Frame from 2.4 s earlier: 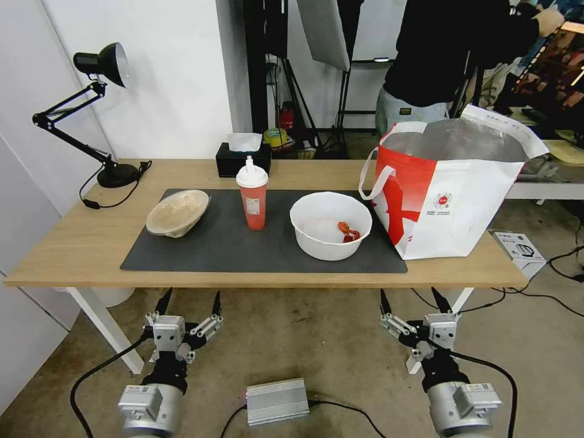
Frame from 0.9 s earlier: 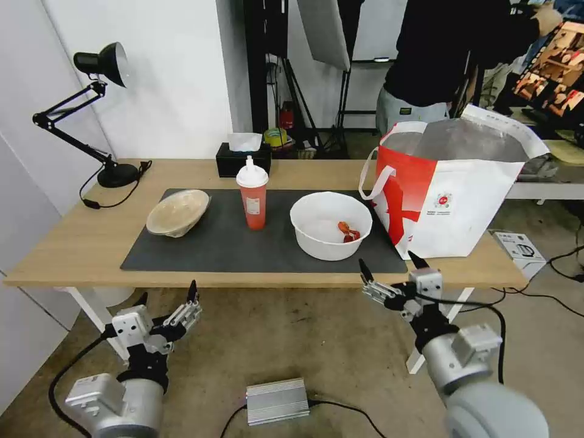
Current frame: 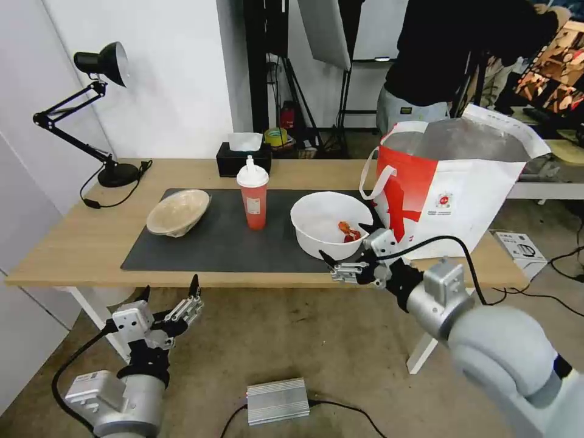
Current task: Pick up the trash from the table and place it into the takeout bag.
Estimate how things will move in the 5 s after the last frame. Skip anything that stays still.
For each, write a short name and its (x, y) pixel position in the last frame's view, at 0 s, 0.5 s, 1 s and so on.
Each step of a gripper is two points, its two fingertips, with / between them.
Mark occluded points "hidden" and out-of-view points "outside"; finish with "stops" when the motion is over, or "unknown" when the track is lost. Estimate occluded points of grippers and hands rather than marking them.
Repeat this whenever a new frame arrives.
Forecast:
robot's left gripper: (148, 289)/(197, 276) (155, 286)/(203, 273) (151, 286)/(199, 273) (154, 286)/(202, 273) (158, 285)/(205, 272) stops
robot's right gripper: (361, 225)/(321, 252) (350, 203)/(314, 234) (318, 199)/(290, 230) (318, 207)/(295, 239) (320, 210)/(299, 241) (316, 216)/(295, 246) (317, 225)/(298, 255) (318, 224)/(298, 252) (323, 222)/(303, 249) (321, 228)/(308, 244) (315, 241)/(314, 242)

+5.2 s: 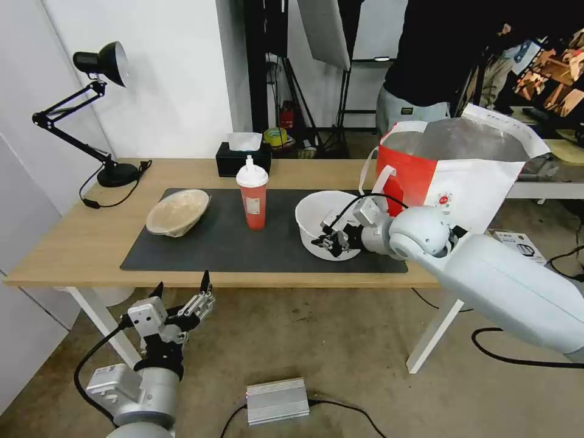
white plastic bowl: (335, 225) (332, 224) (328, 224) (320, 213) (315, 189) (320, 163) (330, 132) (355, 107) (380, 97) (406, 111) (420, 127)
robot's right gripper: (314, 243)/(314, 243) (311, 245)/(311, 245) (305, 230)/(305, 230) (297, 218)/(297, 218) (288, 194)/(288, 194) (293, 167)/(293, 167) (304, 131)/(304, 131) (331, 100)/(331, 100) (362, 85)/(362, 85) (387, 103)/(387, 103) (403, 113)/(403, 113)

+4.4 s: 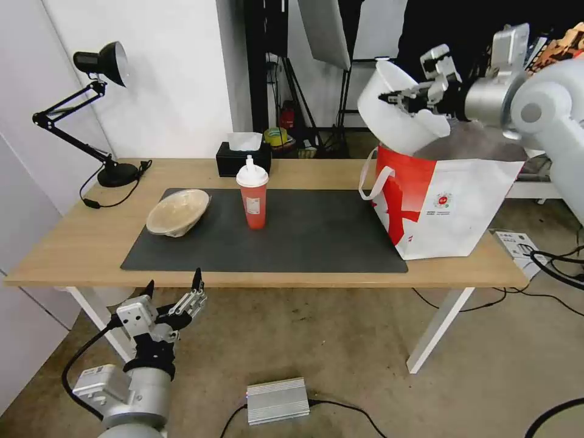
white plastic bowl: (402, 108) (419, 126) (424, 132) (423, 140) (415, 157) hidden hidden hidden hidden hidden hidden
robot's right gripper: (384, 99)/(384, 99) (400, 113)/(400, 113) (408, 118)/(408, 118) (411, 124)/(410, 124) (416, 123)/(404, 124) (427, 126)/(396, 129) (425, 111)/(392, 113) (433, 78)/(391, 75) (433, 108)/(386, 104) (418, 188)/(373, 184) (411, 227)/(365, 225)

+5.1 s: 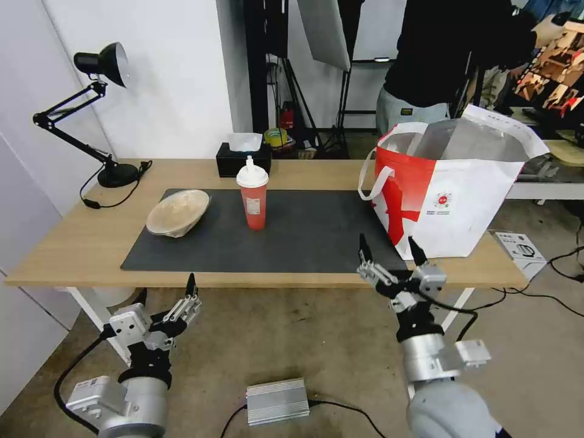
robot's right gripper: (410, 236)/(363, 234) (405, 263)/(357, 263) (407, 279)/(360, 279) (417, 286)/(368, 284) (413, 282)/(364, 281) (363, 226)/(318, 243) (331, 210)/(289, 233) (310, 213)/(271, 237) (311, 215)/(273, 233) (310, 205)/(275, 220) (302, 196)/(267, 209)

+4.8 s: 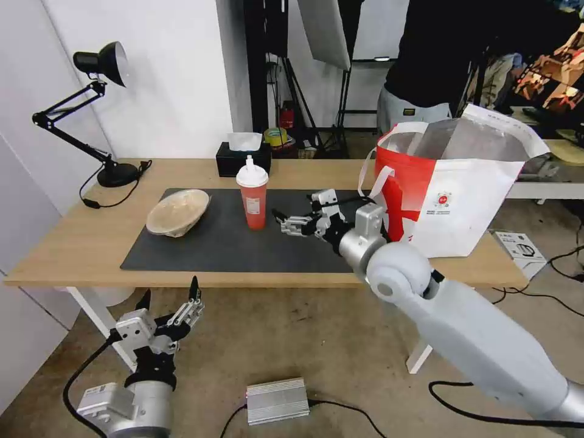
robot's right gripper: (307, 196)/(272, 211) (295, 196)/(261, 209) (285, 194)/(253, 207) (281, 194)/(250, 207) (277, 193)/(246, 206) (276, 188)/(246, 201) (273, 186)/(243, 198) (269, 187)/(239, 200) (265, 192)/(241, 202) (255, 200)/(247, 204) (255, 201)/(254, 202)

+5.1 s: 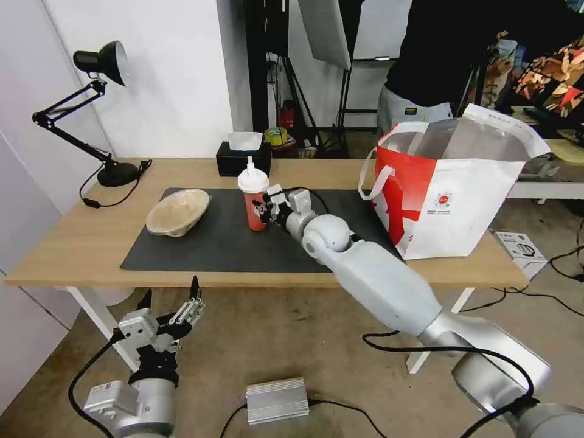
red cup with white lid: (255, 196) (263, 177) (272, 155) (293, 137) (326, 127) (359, 111) (383, 98) (405, 91) (427, 89) (440, 98) (451, 111)
robot's right gripper: (255, 199)/(254, 200) (264, 181)/(262, 182) (269, 164)/(267, 164) (289, 146)/(288, 146) (322, 137)/(321, 137) (354, 122)/(352, 122) (379, 108)/(377, 108) (400, 100)/(398, 100) (422, 98)/(421, 98) (434, 108)/(432, 108) (448, 122)/(447, 122)

